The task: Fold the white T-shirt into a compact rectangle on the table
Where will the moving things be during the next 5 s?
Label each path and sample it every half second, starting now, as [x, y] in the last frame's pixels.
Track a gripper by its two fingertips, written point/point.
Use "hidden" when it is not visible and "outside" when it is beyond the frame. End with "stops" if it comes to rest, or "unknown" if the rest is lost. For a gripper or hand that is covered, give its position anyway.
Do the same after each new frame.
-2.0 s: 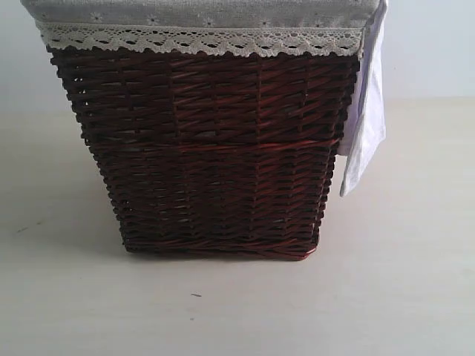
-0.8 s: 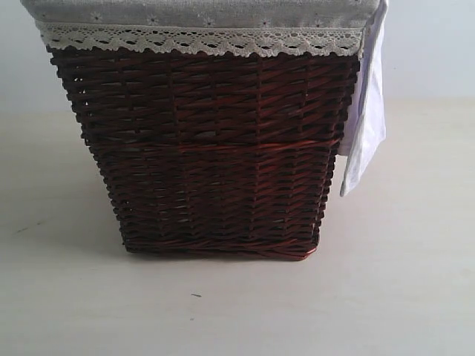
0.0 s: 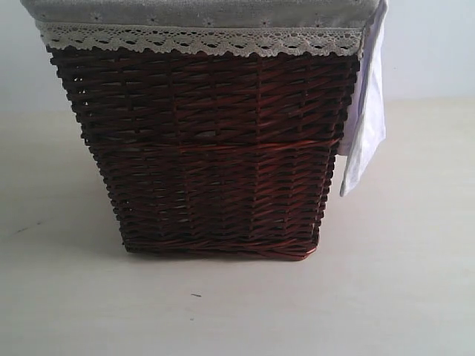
white T-shirt with red lettering: [365, 108] [365, 108] [360, 102] [358, 93] hidden hidden [360, 174] [384, 154] [332, 141] [286, 208] [293, 243]
brown wicker basket: [210, 122] [210, 122] [209, 122] [209, 121] [210, 123] [220, 128] [230, 134] [232, 136] [232, 136] [232, 136] [255, 117]
robot's right gripper: outside [364, 56]/[408, 29] [336, 102]/[370, 75] [354, 77]/[357, 74] outside outside outside outside outside [320, 19]/[319, 14] [267, 111]/[271, 108]

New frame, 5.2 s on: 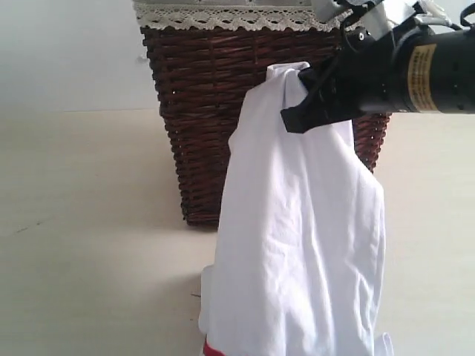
white T-shirt with red lettering: [298, 237] [271, 230] [174, 139] [102, 175] [191, 227] [236, 251] [257, 268] [252, 274] [251, 275] [250, 278] [249, 283]
brown wicker basket: [270, 105] [263, 80] [263, 86] stops
robot's right gripper: [285, 79]/[289, 76] [261, 55]/[265, 53] outside outside [300, 51]/[305, 50] [404, 136]/[454, 118] [383, 168]/[430, 144] [299, 239]/[333, 215] [265, 355]/[290, 319] [276, 339]/[279, 335] [280, 303]/[283, 299]

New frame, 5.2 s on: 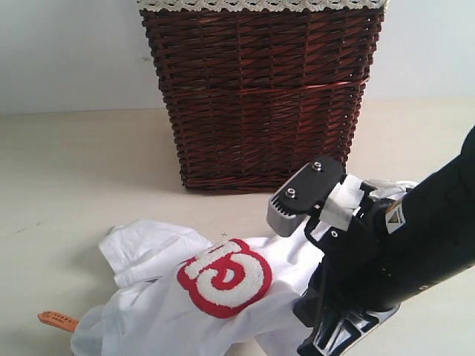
white T-shirt with red lettering: [249, 286] [249, 286] [249, 286] [252, 291] [251, 289] [249, 288] [244, 290] [234, 287] [228, 284] stops
robot's left gripper: outside [45, 203]/[52, 203] [126, 242]/[144, 242] [145, 194]/[147, 194] [171, 256]/[172, 256] [139, 216]/[139, 216] [151, 204]/[152, 204] [141, 209]/[142, 209] [104, 178]/[105, 178] [111, 196]/[127, 219] [111, 193]/[120, 207]
robot's right gripper: [292, 316]/[294, 312] [291, 317]/[294, 313] [291, 317]/[294, 313] [303, 352]/[306, 347] [303, 353]/[306, 349] outside outside outside outside outside outside

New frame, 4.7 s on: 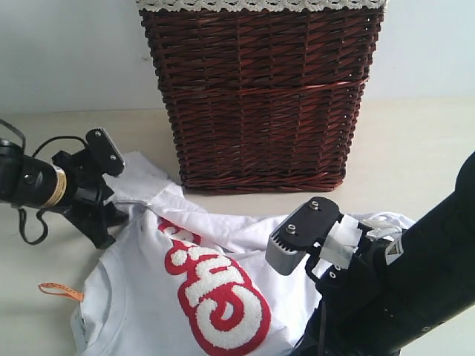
white T-shirt with red lettering: [226, 283] [225, 282] [224, 281] [224, 280] [224, 280] [220, 278] [215, 276] [214, 274] [215, 272] stops
robot's left gripper: [110, 197]/[124, 223] [105, 199]/[105, 200] [163, 151]/[163, 151] [129, 145]/[149, 158] [124, 176]/[125, 176] [134, 210]/[134, 210] [70, 186]/[71, 187] [108, 164]/[108, 164] [114, 169]/[115, 169] [103, 162]/[128, 177] [105, 168]/[122, 180]
robot's right gripper: outside outside outside outside outside outside [276, 349]/[282, 339] [271, 282]/[279, 271] [259, 299]/[286, 258] [249, 236]/[283, 189] [249, 236]/[284, 190]

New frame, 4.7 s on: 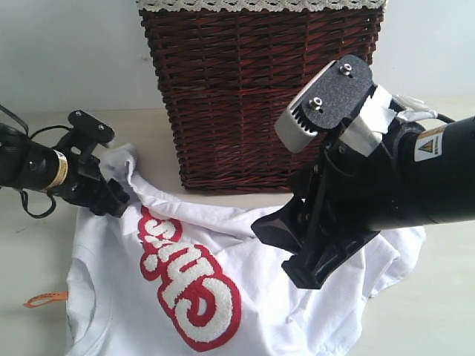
robot's left gripper: [102, 184]/[127, 203] [112, 151]/[130, 164] [127, 134]/[146, 144] [130, 154]/[146, 167] [123, 157]/[141, 167] [120, 140]/[139, 150] [149, 177]/[149, 177] [154, 144]/[154, 144] [81, 108]/[98, 115] [126, 164]/[135, 175] [140, 153]/[143, 182]
robot's right gripper: [249, 236]/[284, 189] [249, 235]/[284, 190] [249, 235]/[285, 190] [255, 250]/[290, 206] [259, 260]/[295, 218] stops

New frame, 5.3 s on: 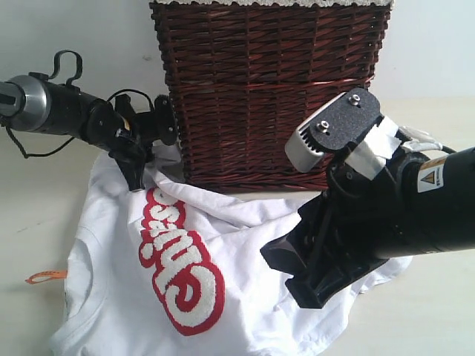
white T-shirt with red lettering: [209, 263] [209, 263] [209, 263] [209, 263] [177, 262] [134, 260] [134, 260] [134, 260] [134, 258] [145, 231] [142, 230]
robot's left gripper: [149, 147]/[152, 162] [110, 143]/[128, 157] [62, 280]/[91, 278] [80, 302]/[102, 299] outside outside [40, 220]/[71, 223] [59, 344]/outside [74, 354]/outside [142, 197]/[145, 202] [104, 169]/[135, 194]
robot's right gripper: [258, 260]/[295, 218] [258, 261]/[295, 220] [259, 265]/[296, 223] [260, 269]/[296, 227] [260, 269]/[296, 227] [255, 274]/[290, 237] [260, 287]/[283, 261] [263, 290]/[283, 266] stops

